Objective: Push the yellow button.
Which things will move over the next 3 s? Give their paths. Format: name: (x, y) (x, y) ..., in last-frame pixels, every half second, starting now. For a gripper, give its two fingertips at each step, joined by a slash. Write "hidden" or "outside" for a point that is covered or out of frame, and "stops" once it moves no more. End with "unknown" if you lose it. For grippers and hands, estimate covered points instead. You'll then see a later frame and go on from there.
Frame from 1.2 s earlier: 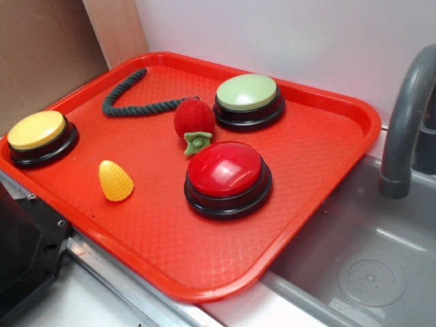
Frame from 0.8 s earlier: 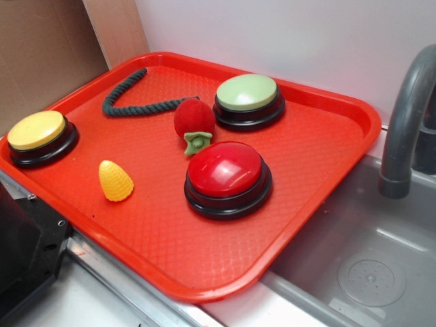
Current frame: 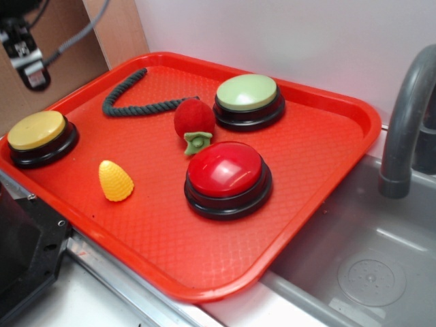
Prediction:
robot's right gripper: (36, 63)/(47, 81) (44, 99)/(55, 122) (55, 110)/(62, 133) (55, 110)/(64, 134) (53, 95)/(64, 117) (52, 89)/(63, 111) (53, 77)/(65, 99)

